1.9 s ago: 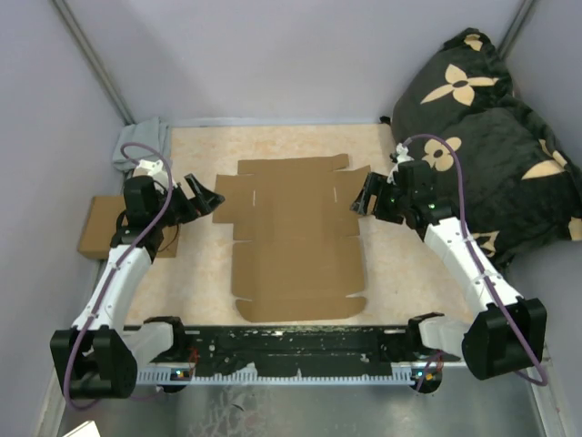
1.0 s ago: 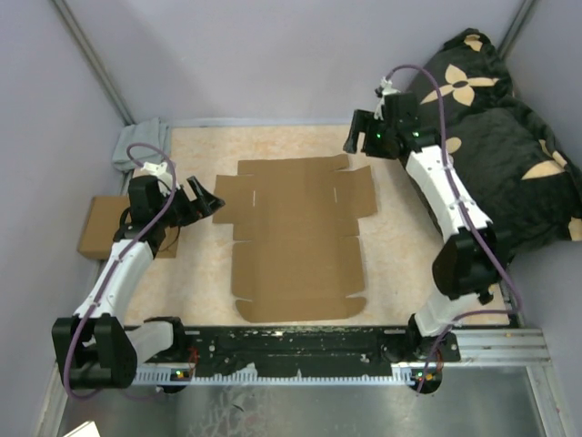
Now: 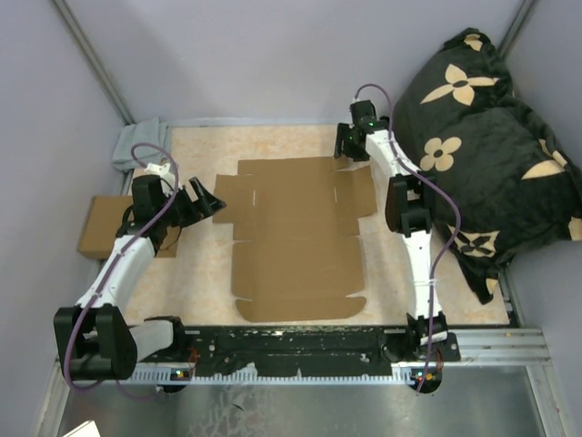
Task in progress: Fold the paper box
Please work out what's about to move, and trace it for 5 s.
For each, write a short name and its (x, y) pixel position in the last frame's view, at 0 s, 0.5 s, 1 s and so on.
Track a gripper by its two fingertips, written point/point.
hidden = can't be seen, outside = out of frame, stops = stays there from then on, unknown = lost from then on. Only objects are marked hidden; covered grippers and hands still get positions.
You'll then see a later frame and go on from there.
flat brown cardboard box blank: (296, 238) (294, 238) (296, 247) (299, 256) (302, 262) stops
robot's left gripper: (204, 213)/(223, 204) (203, 208)/(221, 198) (216, 178)/(235, 169) (230, 182)/(248, 176) (231, 183)/(249, 178) (240, 184)/(252, 182) (242, 187)/(250, 185) (256, 177)/(264, 176) (262, 182)/(269, 181) (268, 182)/(275, 180) (270, 187)/(277, 185)
robot's right gripper: (337, 158)/(353, 160) (341, 160)/(342, 160) (346, 173)/(347, 172) (343, 174)/(343, 173) (339, 175)/(340, 175) (339, 175)/(339, 175) (339, 176)/(339, 176) (337, 175)/(339, 175) (326, 178)/(336, 178) (317, 186)/(328, 185) (316, 185)/(327, 185)

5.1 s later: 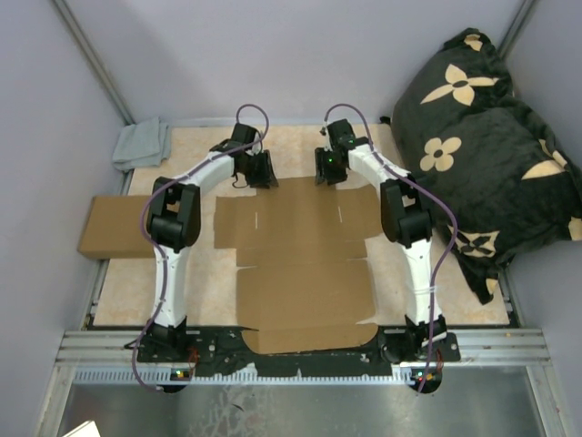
robot's left gripper: (269, 187)/(277, 185) (237, 180)/(254, 176) (231, 251)/(247, 245) (232, 252)/(248, 246) (238, 256)/(250, 251) (241, 249)/(250, 245) (238, 250)/(250, 245) (232, 255)/(247, 250) (243, 255)/(253, 252) (251, 251)/(260, 248) (262, 253)/(262, 253)
robot's right gripper: (316, 185)/(327, 184) (327, 178)/(353, 177) (344, 247)/(370, 249) (343, 246)/(369, 249) (340, 246)/(364, 249) (337, 246)/(360, 249) stops

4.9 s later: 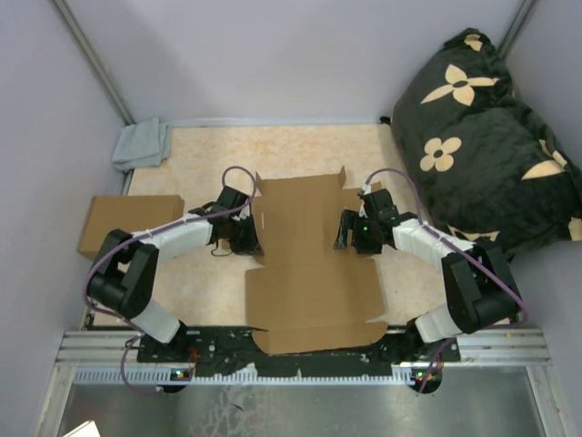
robot's left gripper: (262, 253)/(262, 253) (256, 248)/(256, 248) (255, 251)/(255, 251) (255, 252)/(255, 252) (257, 251)/(257, 251) (260, 251)/(260, 251) (261, 251)/(268, 249) (263, 250)/(271, 248) (265, 248)/(274, 246) (271, 240)/(280, 237) (240, 230)/(240, 230)
robot's right gripper: (335, 247)/(357, 250) (343, 246)/(366, 249) (343, 243)/(368, 245) (340, 243)/(364, 245) (331, 235)/(354, 237) (319, 243)/(340, 246) (317, 240)/(338, 243) stops

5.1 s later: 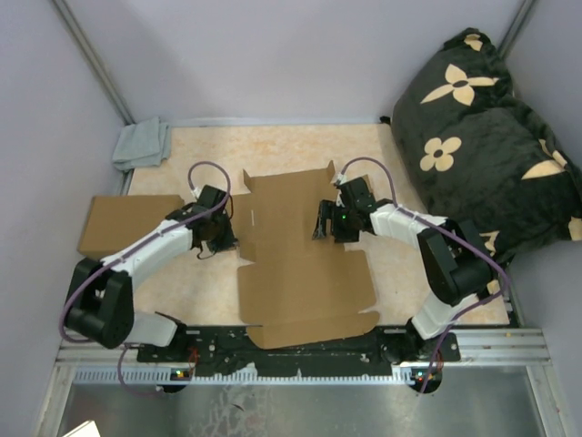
flat brown cardboard box blank: (299, 257) (299, 256) (299, 256) (300, 256) (301, 255) (301, 255) (301, 255) (301, 255) (301, 255) (301, 252) (299, 236)
robot's left gripper: (235, 247)/(235, 247) (249, 250)/(249, 250) (265, 249)/(265, 249) (264, 248)/(264, 248) (251, 177)/(260, 174) (239, 170)/(247, 166) (242, 170)/(250, 167) (241, 170)/(249, 166) (244, 173)/(251, 171) (249, 172)/(249, 172) (249, 148)/(249, 148)
robot's right gripper: (314, 238)/(335, 240) (313, 237)/(334, 240) (313, 237)/(333, 239) (314, 237)/(335, 239) (328, 200)/(353, 199) (344, 205)/(370, 204) (347, 208)/(373, 208) (346, 210)/(372, 210) (345, 211)/(371, 210) (343, 198)/(369, 197) (344, 180)/(370, 178)

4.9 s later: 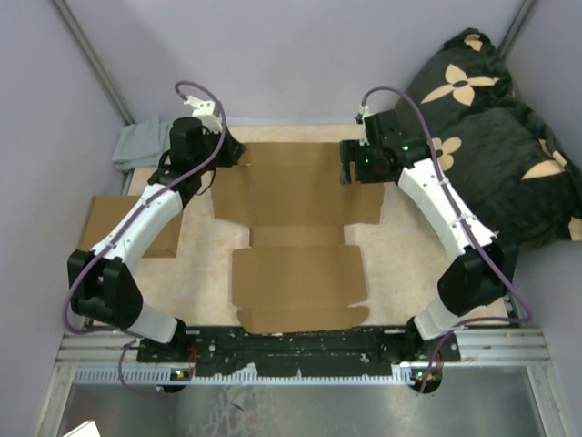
flat brown cardboard box blank: (298, 234) (303, 248) (301, 250) (299, 251) (300, 265) (297, 265) (298, 266) (299, 264) (311, 252) (311, 253) (307, 259)
robot's left gripper: (246, 148)/(246, 148) (251, 165)/(251, 165) (247, 167)/(247, 167) (246, 167)/(246, 167) (230, 154)/(250, 163) (264, 171)/(282, 185) (267, 183)/(285, 198) (270, 194)/(275, 198) (272, 199)/(272, 199) (272, 205)/(272, 205) (278, 204)/(278, 204)
robot's right gripper: (343, 180)/(370, 179) (351, 185)/(378, 181) (353, 176)/(369, 174) (354, 181)/(354, 181) (356, 200)/(357, 200) (344, 193)/(344, 193) (339, 195)/(340, 194) (336, 197)/(342, 195) (340, 195)/(357, 189) (367, 177)/(385, 178) (375, 158)/(389, 160)

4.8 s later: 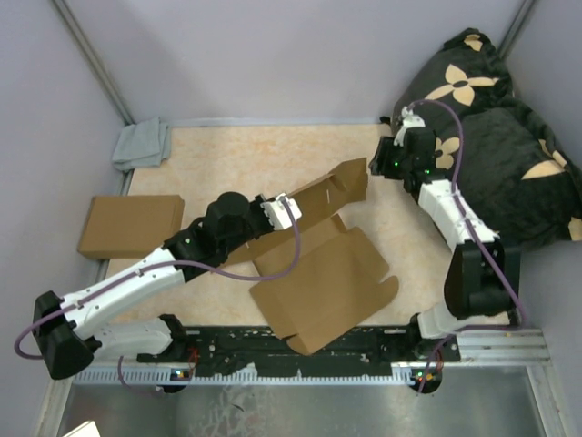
robot's left gripper: (275, 204)/(275, 204) (278, 203)/(278, 203) (276, 200)/(276, 200) (279, 204)/(279, 204) (281, 206)/(281, 206) (282, 208)/(282, 208) (283, 209)/(283, 209) (284, 209)/(284, 209) stops
robot's right gripper: (371, 165)/(386, 166) (363, 163)/(373, 163) (348, 191)/(355, 189) (343, 195)/(349, 190) (342, 201)/(347, 195) (329, 208)/(335, 201) (332, 200)/(335, 198) (329, 204)/(337, 199) (337, 201)/(347, 192) (337, 197)/(344, 187) (328, 206)/(336, 199)

